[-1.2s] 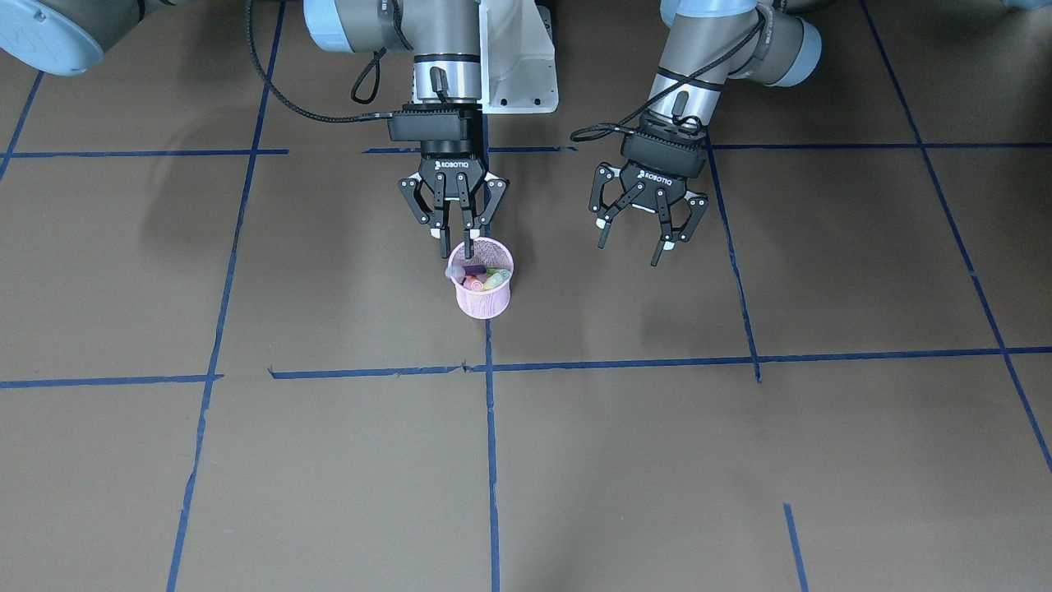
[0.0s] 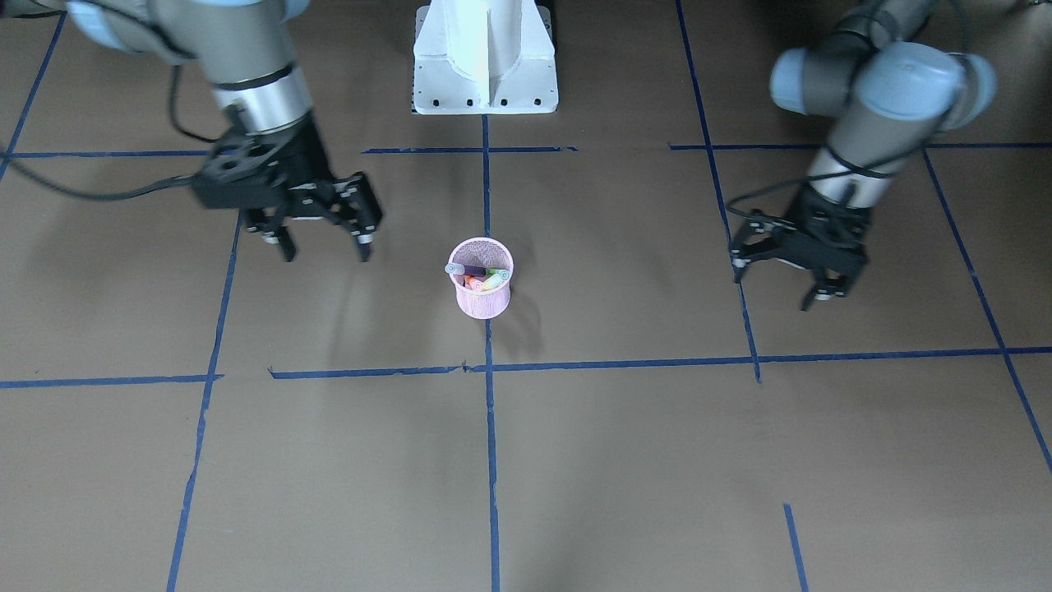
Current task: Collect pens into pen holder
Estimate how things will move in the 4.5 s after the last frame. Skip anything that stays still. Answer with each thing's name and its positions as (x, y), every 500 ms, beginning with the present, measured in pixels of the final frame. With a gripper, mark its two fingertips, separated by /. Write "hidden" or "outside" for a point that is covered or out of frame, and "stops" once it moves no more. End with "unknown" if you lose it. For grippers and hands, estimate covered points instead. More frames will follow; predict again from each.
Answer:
robot's left gripper: (795, 307)/(736, 283) (965, 306)/(897, 282) outside/(1023, 253) outside outside outside outside outside outside outside
robot's right gripper: (369, 257)/(300, 257) (207, 278)/(132, 282) (27, 266)/outside outside outside stops

